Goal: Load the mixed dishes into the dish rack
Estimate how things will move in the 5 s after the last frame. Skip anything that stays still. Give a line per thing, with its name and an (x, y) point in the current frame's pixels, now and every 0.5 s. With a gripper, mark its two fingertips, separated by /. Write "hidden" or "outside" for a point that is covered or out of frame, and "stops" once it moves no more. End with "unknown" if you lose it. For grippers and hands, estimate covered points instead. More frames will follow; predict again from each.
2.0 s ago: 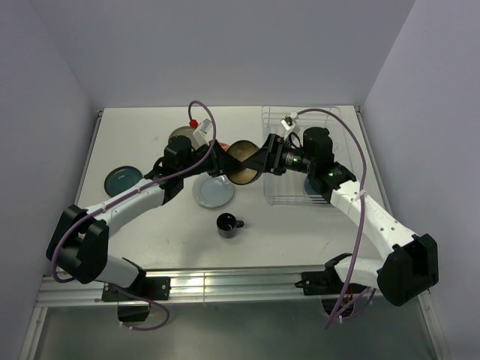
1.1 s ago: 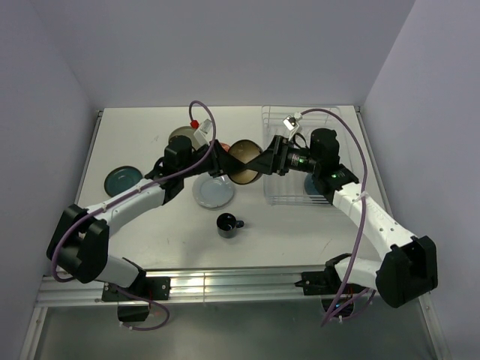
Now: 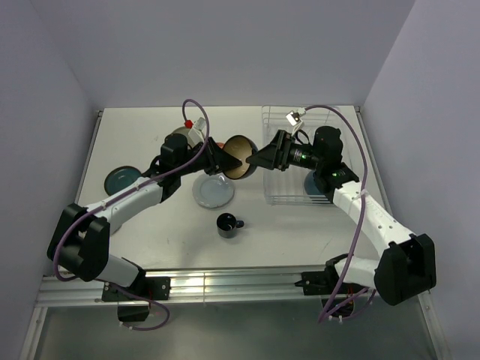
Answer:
blue bowl with tan interior: (241, 157) (241, 157) (241, 158) (244, 158) (247, 156) (250, 153) (262, 151) (279, 154) (296, 164) (300, 168) (296, 168)
robot's left gripper: (239, 163)/(241, 162) (239, 164)/(241, 163) (240, 164)/(242, 163) (239, 166)/(245, 163) (235, 164)/(241, 161) (231, 160)/(237, 157) (219, 150)/(226, 147) (200, 166)/(208, 165) (190, 178)/(200, 177) stops
robot's right gripper: (246, 158)/(254, 159) (246, 157)/(254, 160) (248, 157)/(255, 160) (251, 157)/(258, 160) (255, 154)/(261, 157) (257, 152)/(264, 156) (264, 149)/(271, 152) (286, 150)/(298, 153) (295, 163)/(312, 163) (292, 167)/(310, 164) (285, 172)/(304, 163)

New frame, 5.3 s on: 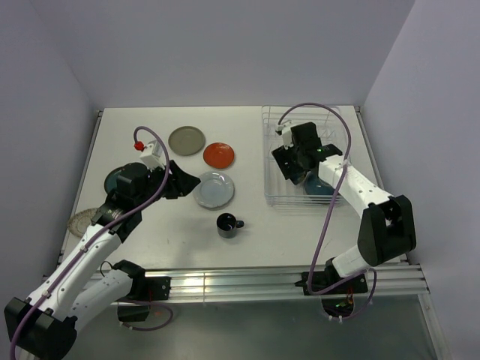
blue bowl with tan interior: (294, 169) (292, 169) (290, 170) (287, 172) stops
dark blue mug: (228, 225) (228, 225) (228, 225) (228, 225) (228, 225) (228, 225) (228, 225) (229, 227) (231, 224) (238, 206) (246, 188)
robot's left gripper: (189, 180)/(199, 179) (189, 180)/(199, 179) (189, 180)/(198, 179) (189, 180)/(198, 179) (188, 180)/(199, 179) (199, 196)/(212, 197) (212, 222)/(222, 222) (217, 224)/(223, 224) (222, 222)/(223, 222) (234, 202)/(234, 202) (242, 189)/(242, 189)
robot's right gripper: (285, 172)/(304, 161) (285, 172)/(302, 159) (284, 173)/(302, 161) (280, 177)/(299, 164) (272, 187)/(291, 171) (269, 184)/(280, 160) (274, 205)/(277, 179) (275, 205)/(278, 179) (276, 205)/(278, 178) (269, 224)/(265, 194) (252, 205)/(255, 176)

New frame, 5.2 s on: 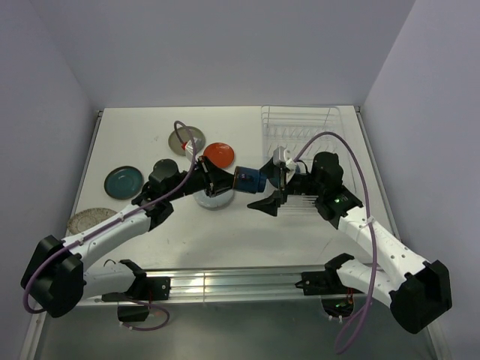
dark blue mug: (249, 180) (247, 176) (247, 175) (247, 179) (260, 174) (280, 165) (289, 171) (285, 181) (283, 185) stops
robot's left gripper: (243, 180)/(243, 180) (242, 178)/(242, 177) (243, 176)/(243, 176) (243, 180)/(242, 173) (223, 178)/(225, 171) (183, 176)/(197, 174) (173, 181)/(190, 180) stops
robot's right gripper: (247, 204)/(249, 177) (243, 194)/(246, 169) (243, 187)/(245, 167) (244, 191)/(245, 172) (256, 185)/(260, 167) (277, 173)/(288, 159) (287, 182)/(299, 170) (284, 192)/(295, 180) (280, 195)/(290, 183) (278, 195)/(291, 179) (277, 193)/(291, 177)

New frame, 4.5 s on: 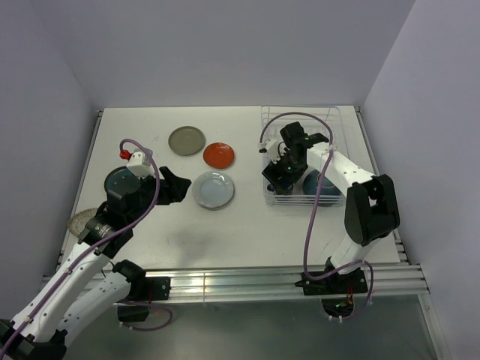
pale blue scalloped plate: (214, 190) (214, 190) (214, 190) (214, 190) (214, 190) (214, 189) (213, 190) (217, 177) (225, 181) (229, 182) (246, 172)
robot's left gripper: (173, 181)/(189, 180) (173, 182)/(189, 181) (183, 187)/(201, 185) (185, 207)/(195, 197) (195, 200)/(200, 194) (202, 194)/(202, 193) (200, 195)/(201, 194) (203, 181)/(203, 180) (211, 184)/(211, 184) (214, 184)/(214, 184) (213, 177)/(216, 175)
robot's right gripper: (278, 195)/(291, 180) (277, 194)/(291, 178) (277, 173)/(292, 154) (274, 188)/(281, 169) (276, 186)/(281, 166) (278, 186)/(282, 166) (277, 183)/(281, 166) (252, 163)/(266, 153) (235, 167)/(246, 163) (236, 169)/(237, 169) (251, 160)/(252, 160)

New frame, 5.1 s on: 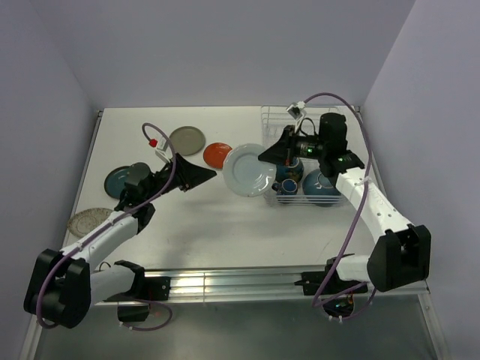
pale blue scalloped plate: (249, 170) (289, 146) (320, 132) (340, 123) (339, 125) (332, 129) (328, 133) (327, 138) (327, 143) (327, 142) (329, 139)
robot's left gripper: (211, 175)/(215, 172) (178, 164)/(190, 163) (165, 171)/(180, 170) (164, 171)/(179, 170) (163, 171)/(179, 169) (163, 171)/(178, 169) (162, 171)/(177, 169) (162, 171)/(177, 169) (163, 171)/(178, 169) (170, 174)/(181, 168) (176, 171)/(182, 160)
robot's right gripper: (258, 156)/(258, 156) (301, 136)/(302, 135) (338, 121)/(339, 121) (354, 117)/(356, 117) (352, 118)/(354, 118) (341, 123)/(343, 123) (339, 123)/(340, 123) (335, 127)/(340, 126) (327, 132)/(348, 129) (302, 138)/(321, 126) (276, 180)/(283, 161)

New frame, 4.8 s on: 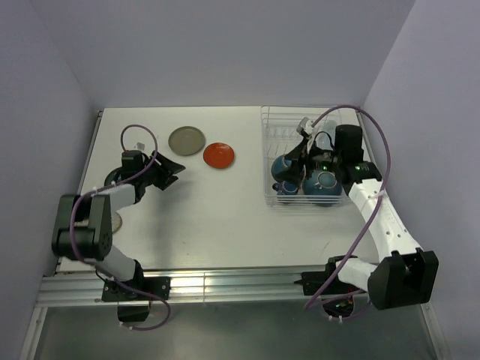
olive-grey plate: (187, 140) (187, 140) (187, 139) (184, 140) (186, 145) (200, 147) (215, 152) (219, 155) (221, 158) (230, 158) (262, 140)
robot's left gripper: (177, 177)/(183, 167) (175, 160)/(180, 150) (174, 151)/(176, 146) (173, 151)/(173, 151) (175, 158)/(175, 158) (185, 155)/(185, 155) (202, 163)/(202, 163) (205, 166)/(205, 166) (208, 168)/(210, 164) (211, 166)/(215, 159) (196, 155)/(206, 150)
robot's right gripper: (276, 173)/(285, 156) (276, 182)/(282, 163) (278, 181)/(285, 162) (280, 182)/(287, 163) (277, 181)/(284, 164) (247, 154)/(260, 145) (230, 148)/(248, 147) (231, 149)/(234, 149) (232, 150)/(235, 150) (241, 152)/(243, 152) (275, 133)/(277, 133)

